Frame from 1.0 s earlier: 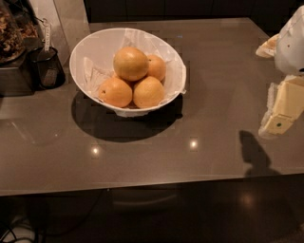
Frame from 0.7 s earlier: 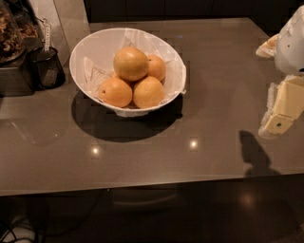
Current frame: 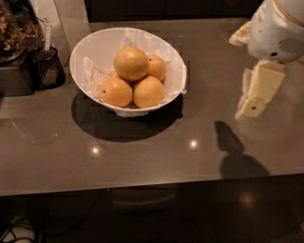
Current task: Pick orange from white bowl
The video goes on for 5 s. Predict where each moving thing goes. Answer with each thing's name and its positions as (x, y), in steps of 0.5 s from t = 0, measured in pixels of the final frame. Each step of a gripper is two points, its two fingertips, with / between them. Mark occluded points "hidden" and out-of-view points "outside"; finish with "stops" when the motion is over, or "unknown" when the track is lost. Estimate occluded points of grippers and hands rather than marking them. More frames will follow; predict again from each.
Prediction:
robot gripper: (239, 117)/(230, 42) (219, 110)/(207, 37) (217, 110)/(205, 36) (188, 99)/(167, 31) (170, 95)/(146, 31) (159, 92)/(136, 32) (152, 85)/(127, 29) (144, 79)/(118, 27) (142, 80)/(117, 33) (139, 83)/(118, 42) (134, 80)/(119, 46)

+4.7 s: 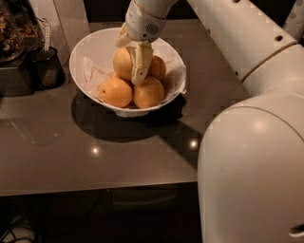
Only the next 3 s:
orange: (130, 64) (129, 61) (128, 61) (128, 61) (128, 60) (126, 59) (125, 58)
robot gripper: (136, 83)/(117, 44) (133, 79)/(120, 46) (132, 78)/(121, 47) (132, 78)/(121, 47) (130, 80)/(120, 43) (126, 83)/(118, 38) (123, 86)/(116, 33)

